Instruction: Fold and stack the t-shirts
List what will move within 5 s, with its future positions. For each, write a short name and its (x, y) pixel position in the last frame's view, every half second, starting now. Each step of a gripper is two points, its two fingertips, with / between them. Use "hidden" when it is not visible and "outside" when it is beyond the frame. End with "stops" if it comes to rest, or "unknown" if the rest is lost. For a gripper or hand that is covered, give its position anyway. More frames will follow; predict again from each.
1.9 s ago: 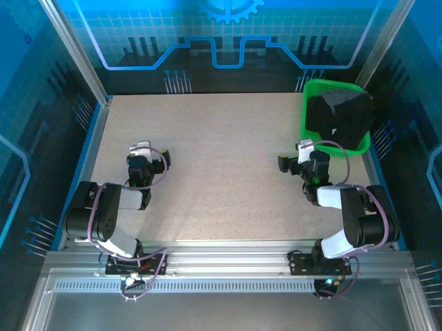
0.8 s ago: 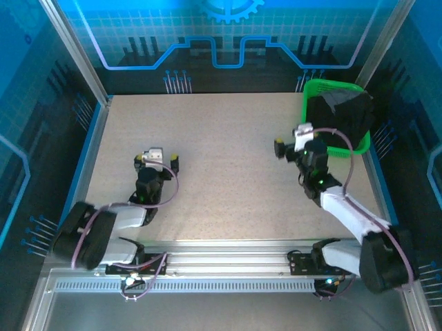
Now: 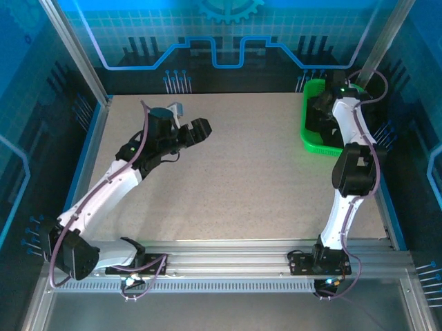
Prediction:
black t-shirt: (340, 121) (339, 121) (336, 118) (325, 100) (290, 79) (262, 103) (234, 127) (206, 150) (197, 156) (188, 162) (192, 162)
robot's left gripper: (190, 134)/(208, 126) (188, 144)/(205, 136) (188, 142)/(204, 135) (189, 142)/(204, 134) (173, 145)/(189, 136) (138, 164)/(155, 150) (158, 195)/(166, 183) (175, 189)/(181, 178) (174, 183)/(174, 183) (145, 178)/(145, 178) (147, 193)/(147, 193)
robot's right gripper: (324, 107)/(344, 120) (332, 121)/(336, 125) (330, 106)/(330, 107) (325, 49)/(325, 49) outside (151, 139)/(162, 137) (239, 119)/(250, 121) (253, 145)/(265, 148) (254, 146)/(265, 149) (260, 148)/(271, 151) (238, 162)/(250, 166)

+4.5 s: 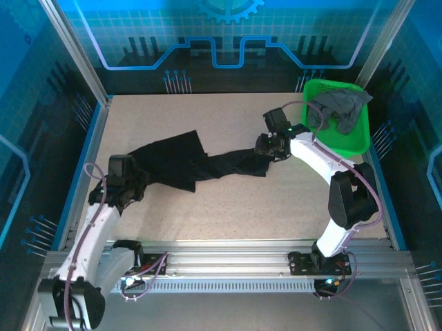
black t-shirt: (188, 162) (192, 162) (197, 163) (202, 163) (220, 155) (215, 157) (215, 157) (215, 157) (215, 157) (215, 157) (214, 143)
robot's left gripper: (145, 179)/(145, 179) (147, 193)/(147, 193) (147, 194)/(147, 194) (147, 194)/(147, 194) (141, 189)/(141, 189) (137, 188)/(137, 188) (138, 189)/(138, 189) (139, 187)/(139, 187) (139, 186)/(140, 186) (140, 186)/(140, 186) (144, 177)/(144, 177)
robot's right gripper: (260, 148)/(271, 151) (238, 162)/(249, 166) (240, 155)/(242, 157) (251, 127)/(251, 127) (257, 92)/(257, 92) (242, 84)/(252, 89) (273, 139)/(283, 145) (279, 163)/(288, 169) (278, 164)/(287, 169) (277, 167)/(286, 172) (276, 151)/(276, 151)

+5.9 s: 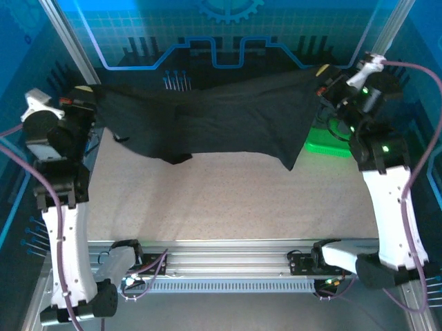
black t-shirt: (211, 119) (200, 142) (190, 66) (197, 109) (191, 151) (191, 151) (192, 151) (197, 152) (201, 153) stops
robot's left gripper: (86, 88)/(86, 88) (94, 69)/(94, 68) (80, 29)/(79, 29) (108, 127)/(107, 121) (142, 184)/(146, 173) (147, 193)/(150, 184) (158, 186)/(162, 178) (171, 182)/(177, 173) (151, 212)/(157, 203) (161, 228)/(168, 219) (164, 222)/(164, 222)
robot's right gripper: (324, 69)/(324, 69) (297, 62)/(297, 62) (303, 12)/(304, 12) (307, 103)/(308, 103) (277, 160)/(287, 165) (254, 159)/(262, 162) (263, 163)/(270, 166) (283, 166)/(290, 170) (285, 162)/(294, 167) (287, 184)/(298, 191) (292, 185)/(301, 192)

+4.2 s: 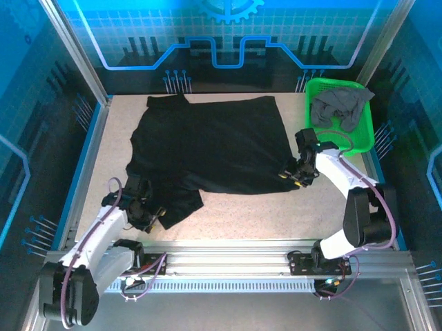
robot's left gripper: (154, 225)/(162, 215) (162, 226)/(163, 226) (163, 222)/(163, 222) (155, 224)/(155, 223) (147, 224)/(147, 223) (150, 201)/(150, 201) (150, 156)/(150, 156) (144, 145)/(144, 145) (141, 146)/(141, 146) (141, 144)/(147, 133) (141, 188)/(144, 181)
robot's right gripper: (284, 176)/(295, 182) (289, 186)/(300, 193) (292, 188)/(298, 193) (293, 184)/(295, 185) (295, 188)/(295, 188) (294, 191)/(294, 191) (287, 158)/(287, 158) (288, 153)/(288, 153) (288, 149)/(288, 149) (282, 139)/(290, 143) (287, 159)/(294, 162)

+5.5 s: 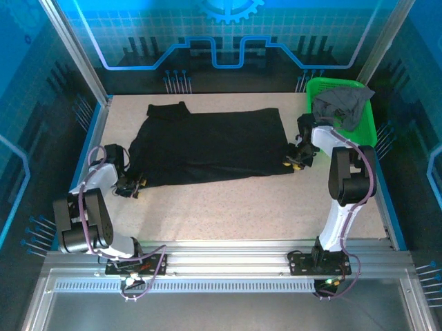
black t-shirt: (206, 147) (206, 147) (205, 148) (205, 148) (205, 148) (205, 150) (207, 159) (209, 170) (209, 170) (212, 167) (218, 164)
robot's left gripper: (140, 193)/(143, 185) (136, 194)/(139, 188) (135, 193)/(136, 192) (126, 187)/(130, 177) (130, 199)/(134, 187) (130, 190)/(130, 190) (126, 199)/(126, 199) (122, 209)/(126, 200) (157, 191)/(161, 179) (167, 192)/(169, 188) (180, 167)/(181, 167)
robot's right gripper: (287, 165)/(293, 167) (291, 166)/(291, 166) (297, 161)/(297, 161) (294, 159)/(303, 162) (284, 171)/(294, 177) (285, 169)/(285, 169) (290, 192)/(290, 192) (291, 191)/(299, 194) (279, 174)/(286, 177) (277, 172)/(285, 176) (278, 168)/(286, 172)

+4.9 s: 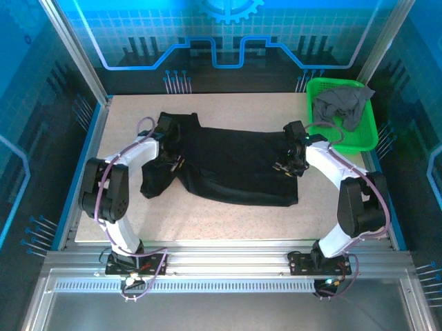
black t-shirt: (220, 163) (213, 165) (213, 165) (213, 165) (213, 165) (213, 165) (214, 165) (214, 165) (211, 165) (207, 179) (207, 183)
robot's left gripper: (180, 164)/(180, 164) (162, 189)/(171, 179) (145, 191)/(150, 180) (164, 186)/(168, 176) (170, 174)/(170, 173) (185, 153)/(185, 152) (185, 158)/(195, 153) (149, 188)/(151, 184) (139, 191)/(139, 188) (135, 210)/(135, 209) (124, 163)/(127, 152)
robot's right gripper: (278, 168)/(286, 172) (278, 168)/(286, 172) (274, 179)/(282, 183) (271, 174)/(279, 178) (260, 165)/(268, 170) (260, 164)/(268, 169) (263, 164)/(271, 169) (276, 178)/(280, 180) (278, 181)/(283, 182) (277, 194)/(283, 196) (261, 158)/(272, 159)

